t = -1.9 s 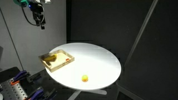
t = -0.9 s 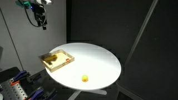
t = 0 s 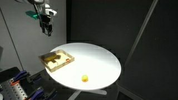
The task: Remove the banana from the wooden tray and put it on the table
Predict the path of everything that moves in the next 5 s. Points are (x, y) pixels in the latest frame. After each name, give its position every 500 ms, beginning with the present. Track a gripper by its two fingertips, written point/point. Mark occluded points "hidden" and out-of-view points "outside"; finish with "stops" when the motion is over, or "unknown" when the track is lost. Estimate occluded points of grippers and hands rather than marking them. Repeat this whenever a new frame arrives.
gripper: (49, 36)/(44, 33) (52, 39)/(47, 36) (53, 41)/(47, 38) (54, 43)/(48, 41) (54, 45)/(48, 42) (53, 45)/(48, 43) (53, 45)/(48, 43) (54, 48)/(48, 46) (54, 51)/(48, 49) (53, 54)/(48, 51) (54, 54)/(49, 52)

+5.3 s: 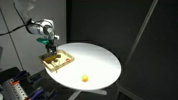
yellow banana: (50, 58) (50, 58) (50, 58) (50, 58) (50, 58) (50, 58) (50, 58) (51, 58) (52, 59) (52, 57) (52, 54)
gripper: (54, 55)/(49, 53) (54, 55)/(49, 53) (54, 56)/(49, 54) (54, 56)/(49, 54) (54, 57)/(50, 55) (55, 58)/(50, 56) (55, 59)/(50, 57) (54, 59)/(51, 58) (54, 59)/(52, 58) (54, 57)/(52, 56) (54, 54)/(52, 54)

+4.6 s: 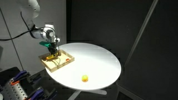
yellow banana: (52, 56) (52, 54) (54, 51) (55, 50) (58, 50) (62, 50) (66, 50) (68, 50) (69, 51) (70, 52) (70, 52)
gripper: (54, 56)/(52, 55) (54, 54)/(52, 53) (55, 51)/(53, 50) (57, 50)/(56, 49) (58, 49)/(57, 48) (62, 49)/(60, 48) (68, 50)/(66, 49) (71, 51)/(69, 50) (71, 53)/(69, 52) stops

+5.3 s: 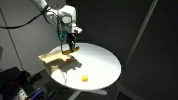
yellow banana: (71, 51) (75, 51) (77, 55) (77, 59) (77, 64) (76, 68) (76, 70) (75, 72) (74, 73) stops
gripper: (72, 52)/(71, 50) (75, 52)/(74, 50) (77, 56)/(76, 54) (78, 60)/(77, 58) (78, 64)/(77, 63) (78, 69)/(76, 67) (78, 70)/(76, 68) (79, 71)/(76, 67) (80, 69)/(77, 65) (80, 63)/(76, 59) (77, 57)/(74, 53)

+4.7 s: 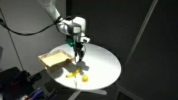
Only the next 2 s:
gripper: (80, 61)/(76, 57) (76, 56)/(72, 52) (70, 52)/(66, 48) (67, 48)/(62, 44) (65, 43)/(59, 40)

